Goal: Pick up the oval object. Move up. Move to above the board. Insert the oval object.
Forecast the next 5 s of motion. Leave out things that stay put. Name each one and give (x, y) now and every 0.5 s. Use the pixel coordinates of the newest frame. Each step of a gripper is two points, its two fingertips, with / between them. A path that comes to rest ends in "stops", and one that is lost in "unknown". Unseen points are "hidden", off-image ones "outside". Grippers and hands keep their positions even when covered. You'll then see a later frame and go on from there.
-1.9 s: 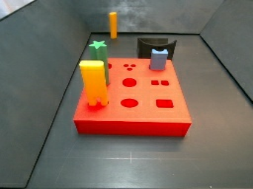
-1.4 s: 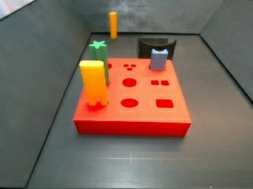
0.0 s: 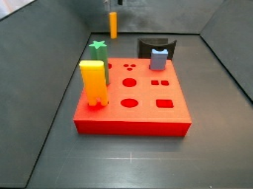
orange oval peg: (113, 25) (113, 25) (113, 25) (113, 25) (113, 25) (112, 26) (112, 26) (112, 23) (113, 15) (114, 6) (115, 1)
gripper: (120, 6)/(109, 10) (120, 13)/(108, 19) (119, 19)/(108, 24) (118, 20)/(106, 25) (117, 21)/(106, 26) (115, 23)/(109, 25) (114, 23)/(109, 25) (116, 21)/(110, 23) (114, 11)/(109, 12) outside outside

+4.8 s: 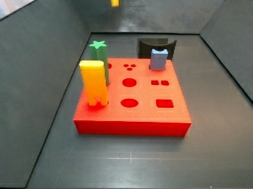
orange oval peg: (115, 1) hidden hidden hidden hidden hidden hidden hidden (137, 38) (135, 66) (128, 83)
gripper: outside outside outside outside outside outside outside outside (150, 38)/(128, 36) (148, 68)/(128, 67) (138, 82)/(119, 81)

